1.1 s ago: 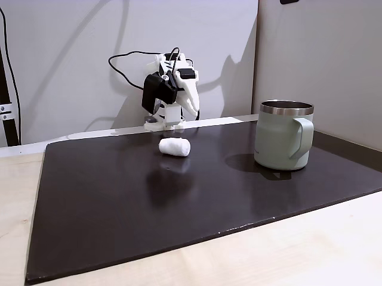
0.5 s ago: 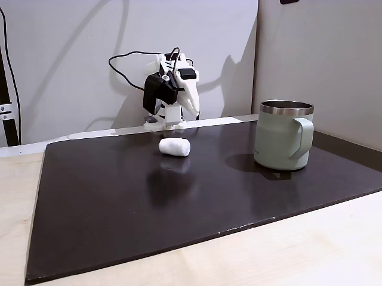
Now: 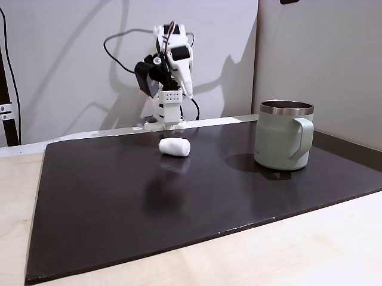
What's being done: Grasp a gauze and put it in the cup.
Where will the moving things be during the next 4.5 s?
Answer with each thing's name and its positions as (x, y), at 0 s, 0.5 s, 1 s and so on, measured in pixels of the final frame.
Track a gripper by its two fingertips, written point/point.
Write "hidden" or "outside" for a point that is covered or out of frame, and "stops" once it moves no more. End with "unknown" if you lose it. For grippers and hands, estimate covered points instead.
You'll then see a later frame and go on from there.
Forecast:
white gauze roll: (174, 147) (174, 147) (174, 147) (174, 147) (174, 145) (201, 121) (235, 91) (266, 72) (282, 93) (291, 92)
white robot gripper: (191, 98)/(188, 97) (181, 113)/(180, 113) (171, 130)/(173, 127) (169, 152)/(171, 145) (168, 154)/(170, 148) (197, 129)/(196, 124) (234, 99)/(229, 95) (266, 79)/(259, 76) (283, 99)/(274, 95) (292, 99)/(284, 95)

